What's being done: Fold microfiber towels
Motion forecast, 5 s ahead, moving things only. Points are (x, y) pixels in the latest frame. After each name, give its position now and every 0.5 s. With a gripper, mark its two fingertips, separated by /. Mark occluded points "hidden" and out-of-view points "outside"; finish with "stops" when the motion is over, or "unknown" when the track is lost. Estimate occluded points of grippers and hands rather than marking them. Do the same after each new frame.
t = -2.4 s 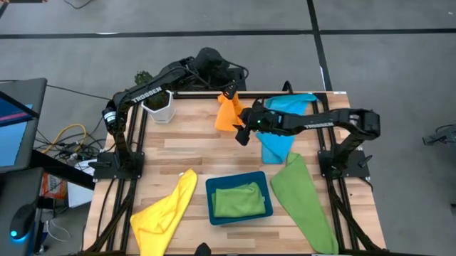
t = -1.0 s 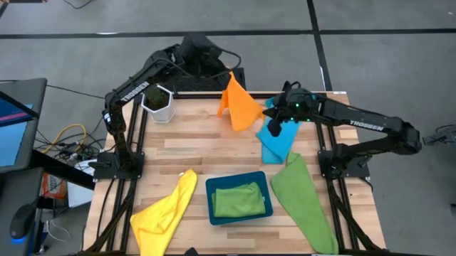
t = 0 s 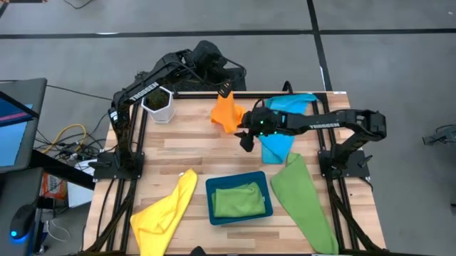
orange microfiber towel: (228, 113) (229, 110) (230, 107) (230, 108) (227, 110) (220, 124) (215, 115) (216, 116) (224, 125) stops
robot's left gripper: (228, 80)/(228, 80) (232, 79)/(232, 79) (234, 79)/(234, 79) (237, 83)/(237, 83) (225, 85)/(225, 85) (220, 107)/(220, 107) (206, 87)/(206, 87) (204, 88)/(204, 88) (205, 105)/(205, 105) (211, 116)/(211, 116) (207, 111)/(207, 111)
robot's right gripper: (234, 134)/(237, 126) (225, 125)/(231, 117) (215, 115)/(223, 108) (221, 109)/(223, 107) (235, 117)/(235, 117) (229, 139)/(230, 135) (213, 142)/(215, 135) (218, 142)/(219, 140) (244, 135)/(244, 135) (242, 118)/(244, 112) (225, 136)/(226, 130)

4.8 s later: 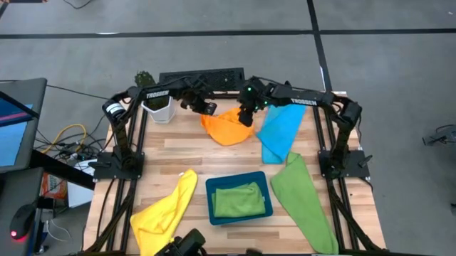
orange microfiber towel: (227, 127) (227, 126) (227, 125) (228, 125) (228, 124) (228, 106) (227, 80) (227, 77) (229, 99) (232, 122) (233, 126)
robot's left gripper: (207, 114)/(207, 114) (207, 111)/(207, 111) (206, 112)/(206, 112) (206, 114)/(206, 114) (202, 121)/(202, 121) (199, 88)/(199, 88) (196, 46)/(196, 46) (195, 78)/(195, 78) (193, 137)/(193, 137) (199, 129)/(199, 129) (205, 117)/(205, 117)
robot's right gripper: (236, 118)/(238, 112) (218, 145)/(219, 138) (217, 147)/(219, 140) (229, 140)/(229, 139) (236, 134)/(236, 134) (245, 95)/(245, 94) (251, 45)/(251, 45) (243, 81)/(243, 81) (240, 147)/(240, 147) (243, 130)/(243, 130) (247, 111)/(247, 111)

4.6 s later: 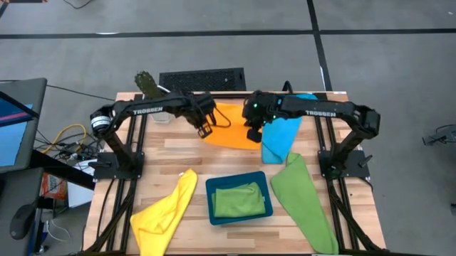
robot's left gripper: (202, 123)/(202, 123) (206, 116)/(206, 116) (203, 115)/(203, 115) (203, 113)/(203, 113) (204, 108)/(204, 108) (205, 107)/(206, 107) (206, 105)/(208, 106) (207, 105)/(208, 106) (207, 107)/(208, 108) (204, 104)/(209, 110) (211, 119)/(213, 124)
robot's right gripper: (245, 126)/(245, 125) (248, 111)/(248, 111) (247, 116)/(247, 116) (247, 116)/(247, 116) (248, 114)/(249, 113) (252, 115)/(252, 113) (255, 112)/(255, 111) (254, 111)/(255, 109) (254, 111)/(255, 109) (254, 108)/(258, 102) (254, 106)/(257, 102)

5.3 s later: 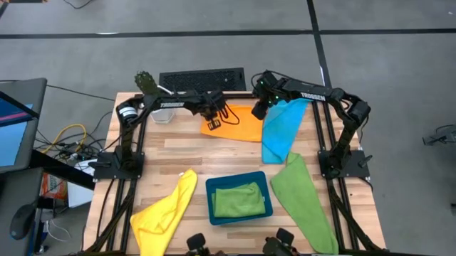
orange microfiber towel: (233, 122) (233, 122) (233, 122) (233, 122) (232, 123) (231, 124) (230, 125) (230, 125) (229, 128) stops
robot's left gripper: (211, 112)/(212, 113) (210, 102)/(210, 103) (219, 126)/(219, 127) (211, 138)/(211, 138) (215, 123)/(215, 123) (211, 130)/(211, 130) (201, 137)/(201, 137) (203, 141)/(203, 142) (202, 145)/(202, 146) (202, 147)/(203, 147) (203, 150)/(203, 150)
robot's right gripper: (256, 108)/(259, 103) (255, 113)/(258, 109) (250, 128)/(252, 124) (254, 145)/(254, 144) (251, 133)/(251, 133) (252, 143)/(252, 143) (254, 145)/(254, 145) (252, 138)/(252, 138) (250, 129)/(251, 128) (254, 116)/(255, 116) (257, 104)/(258, 104)

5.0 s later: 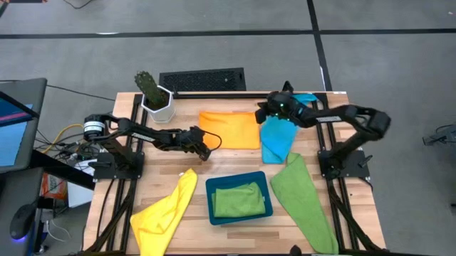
robot's left gripper: (203, 150)/(203, 150) (204, 143)/(206, 145) (226, 143)/(226, 144) (231, 148)/(231, 148) (229, 150)/(229, 150) stops
robot's right gripper: (257, 104)/(258, 104) (252, 140)/(252, 140) (250, 151)/(250, 151) (251, 149)/(251, 147) (254, 156)/(255, 151) (254, 149)/(255, 145) (255, 157)/(255, 152) (253, 151)/(253, 146) (255, 154)/(255, 151) (247, 145)/(247, 145) (232, 147)/(232, 147)

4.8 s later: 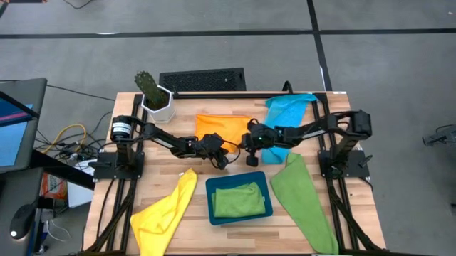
robot's left gripper: (227, 152)/(227, 152) (227, 152)/(227, 152) (224, 154)/(224, 154) (220, 150)/(220, 150) (220, 147)/(220, 147) (222, 151)/(222, 151) (223, 150)/(223, 150) (219, 149)/(219, 149) (218, 143)/(218, 143) (218, 141)/(218, 141) (217, 151)/(217, 151)
robot's right gripper: (237, 147)/(237, 147) (229, 150)/(229, 150) (230, 150)/(230, 150) (230, 151)/(230, 151) (228, 153)/(228, 153) (231, 152)/(231, 152) (229, 157)/(229, 157) (225, 160)/(225, 160) (224, 160)/(224, 160) (225, 156)/(225, 156) (226, 156)/(225, 156)

